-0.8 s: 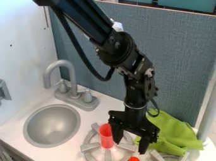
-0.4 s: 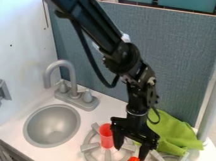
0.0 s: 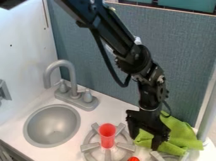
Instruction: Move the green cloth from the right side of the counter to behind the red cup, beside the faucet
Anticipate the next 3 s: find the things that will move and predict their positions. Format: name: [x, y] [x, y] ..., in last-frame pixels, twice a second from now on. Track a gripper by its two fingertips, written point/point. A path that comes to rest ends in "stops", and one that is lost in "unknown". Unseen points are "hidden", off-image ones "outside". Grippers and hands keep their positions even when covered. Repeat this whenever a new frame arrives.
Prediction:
green cloth: [168, 134] [168, 134] [168, 133] [169, 132] [169, 130] [134, 115] [118, 110]
black robot gripper: [134, 138]/[154, 150] [147, 133]/[166, 143] [155, 129]/[173, 139] [155, 128]/[172, 139] [155, 127]/[171, 138] [119, 112]/[134, 119] [105, 105]/[120, 110]

